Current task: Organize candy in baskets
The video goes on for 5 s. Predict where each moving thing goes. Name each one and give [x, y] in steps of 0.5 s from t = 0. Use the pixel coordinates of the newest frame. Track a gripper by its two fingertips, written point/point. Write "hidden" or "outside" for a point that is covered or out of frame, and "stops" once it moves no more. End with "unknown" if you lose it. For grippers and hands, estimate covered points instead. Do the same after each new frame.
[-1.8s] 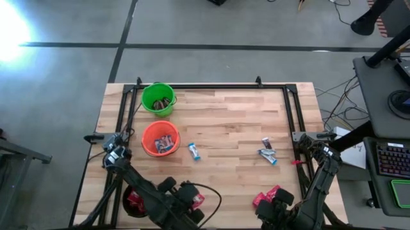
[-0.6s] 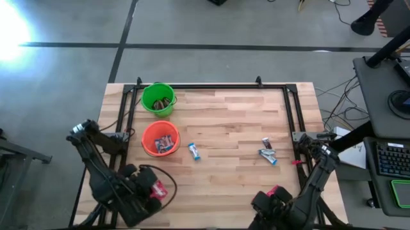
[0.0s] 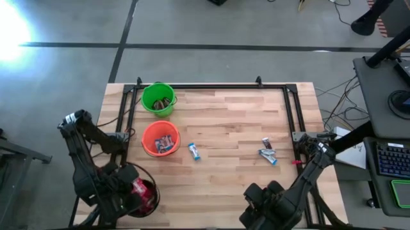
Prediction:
robot's left gripper: [132, 185]/[132, 185] [131, 193]/[132, 195] [138, 188]/[140, 195] [150, 175]/[154, 182] [152, 159]/[158, 163] [149, 136]/[154, 141] [143, 131]/[148, 135] stops
robot's right gripper: [250, 207]/[258, 198] [249, 205]/[256, 197] [248, 204]/[255, 195] [232, 181]/[236, 170] [217, 147]/[225, 141] [199, 141]/[207, 135] [199, 141]/[206, 136] [196, 147]/[204, 142] [195, 153]/[202, 150] [194, 154]/[201, 150] [191, 158]/[198, 156]

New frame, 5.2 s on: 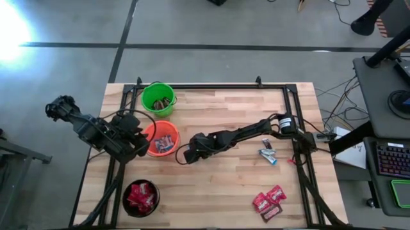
blue and white candy bar: hidden hidden hidden hidden hidden hidden [169, 129] [163, 131] [160, 132] [163, 140] [164, 142]
robot's right gripper: [191, 157]/[198, 155] [194, 154]/[196, 153] [194, 153]/[195, 153] [191, 152]/[191, 152] [183, 143]/[183, 143] [174, 135]/[174, 134] [168, 134]/[168, 134] [163, 137]/[163, 137] [161, 139]/[162, 138] [159, 140]/[164, 137] [170, 140]/[175, 137]

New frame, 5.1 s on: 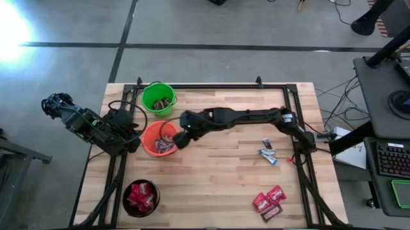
blue and white candy bar: [267, 152] [267, 152] [267, 152] hidden hidden hidden [267, 152] [267, 152] [267, 152] [261, 150] [250, 147]
robot's left gripper: [139, 126]/[143, 131] [142, 124]/[146, 129] [153, 129]/[158, 132] [166, 131]/[171, 133] [172, 128]/[176, 130] [174, 128]/[179, 131] stops
robot's right gripper: [178, 141]/[184, 137] [224, 151]/[229, 144] [247, 155]/[252, 148] [264, 153]/[270, 147] [272, 156]/[275, 149] [270, 157]/[272, 150] [269, 155]/[271, 149] [267, 154]/[271, 148] [267, 153]/[270, 149] [269, 154]/[270, 153] [258, 153]/[258, 152]

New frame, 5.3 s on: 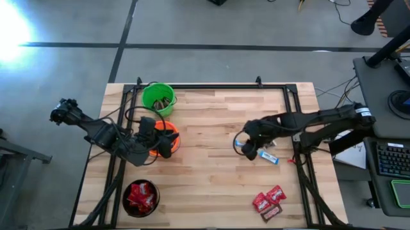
blue and white candy bar: [244, 145] [213, 141] [185, 134] [169, 131] [165, 133] [167, 137] [167, 137] [167, 137] [167, 137] [167, 137] hidden
robot's left gripper: [174, 131]/[179, 134] [170, 127]/[174, 131] [161, 123]/[164, 127] [151, 118]/[155, 123] [148, 116]/[151, 121] [147, 116]/[150, 120] [147, 115]/[151, 120] [152, 117]/[156, 121] [161, 122]/[165, 125] [169, 123]/[173, 126] [177, 127]/[182, 130]
robot's right gripper: [243, 149]/[243, 149] [214, 145]/[214, 144] [184, 137]/[184, 136] [169, 132]/[169, 132] [165, 132]/[166, 130] [164, 135]/[168, 129] [213, 141]/[217, 134] [224, 155]/[226, 147] [246, 158]/[249, 150] [266, 158]/[269, 151] [276, 160]/[280, 152]

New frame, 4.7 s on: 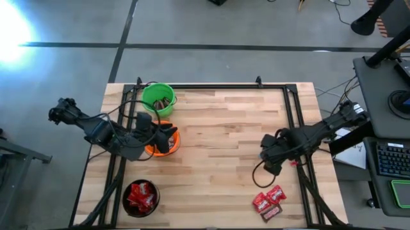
blue and white candy bar: hidden [269, 157] [269, 157] [269, 157] [268, 157] [266, 157] [264, 156] [263, 158] [258, 159] [246, 154] [228, 140]
robot's left gripper: [173, 124]/[177, 127] [179, 128]/[183, 131] [179, 128]/[183, 131] [179, 128]/[184, 131] [180, 128]/[184, 131] [180, 128]/[184, 131] [180, 130]/[184, 133] [181, 131]/[185, 134] [180, 131]/[184, 135] [176, 127]/[180, 132] [165, 120]/[168, 125]
robot's right gripper: [271, 158]/[275, 151] [278, 159]/[282, 152] [274, 162]/[277, 156] [272, 164]/[275, 157] [268, 166]/[271, 160] [268, 162]/[271, 158] [269, 159]/[270, 157] [266, 162]/[268, 160] [262, 164]/[263, 162] [249, 162]/[251, 160] [231, 142]/[232, 140]

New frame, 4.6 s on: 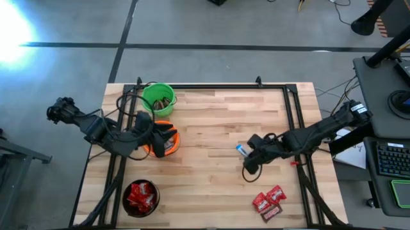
blue and white candy bar: [243, 153] [224, 137] [202, 127] [177, 127] [165, 126] [161, 129] [162, 138] [165, 148] stops
robot's left gripper: [174, 126]/[178, 130] [163, 119]/[166, 124] [155, 115]/[158, 120] [152, 114]/[155, 119] [148, 112]/[151, 116] [146, 111]/[150, 116] [146, 111]/[150, 115] [146, 111]/[150, 116] [149, 113]/[153, 117] [154, 114]/[158, 118] [155, 110]/[159, 114]
robot's right gripper: [246, 159]/[247, 157] [226, 138]/[228, 136] [203, 134]/[204, 132] [178, 132]/[179, 130] [167, 132]/[168, 130] [164, 135]/[166, 134] [163, 137]/[167, 132] [181, 139]/[185, 134] [225, 142]/[228, 136] [247, 150]/[251, 144] [264, 145]/[269, 140]

